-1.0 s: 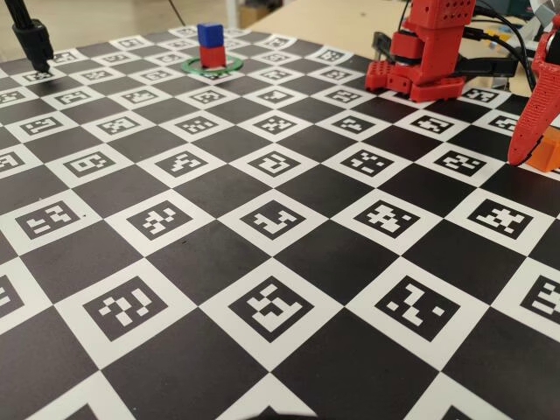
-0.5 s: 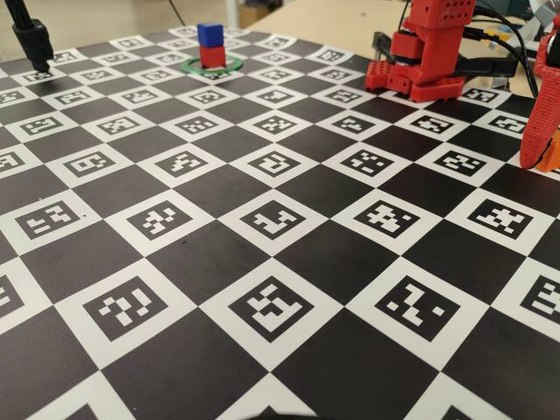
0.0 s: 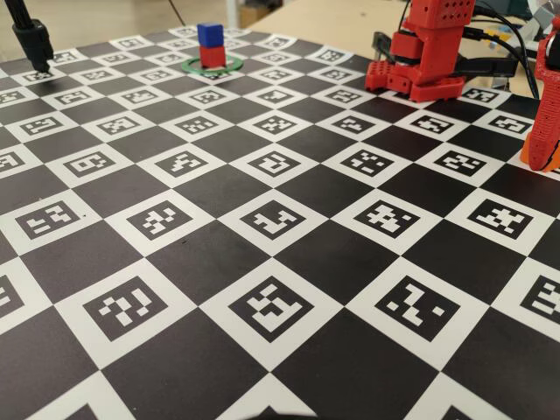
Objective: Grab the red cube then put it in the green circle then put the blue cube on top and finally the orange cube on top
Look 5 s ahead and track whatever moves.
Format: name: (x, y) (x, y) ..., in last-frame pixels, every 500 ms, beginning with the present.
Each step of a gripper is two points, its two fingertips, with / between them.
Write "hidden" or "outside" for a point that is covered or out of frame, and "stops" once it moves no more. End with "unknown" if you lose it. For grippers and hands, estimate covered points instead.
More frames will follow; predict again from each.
orange cube: (542, 150) (542, 150) (546, 150) (555, 119) (478, 81) (308, 27) hidden hidden hidden hidden hidden
red robot gripper: (536, 170)/(549, 149) (539, 170)/(549, 149) (551, 170)/(554, 149) outside (464, 94)/(466, 78) (317, 43)/(314, 32) outside outside outside outside outside

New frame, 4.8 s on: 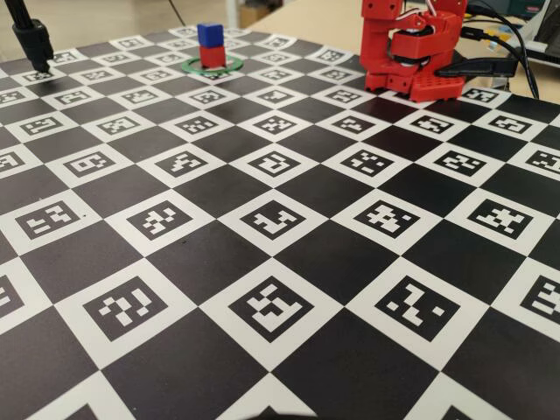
red robot gripper: outside outside (202, 13)/(227, 7) (201, 17)/(227, 11) (200, 22)/(227, 16) (176, 15)/(232, 14) outside outside outside (296, 33)/(288, 20) (313, 65)/(305, 57)

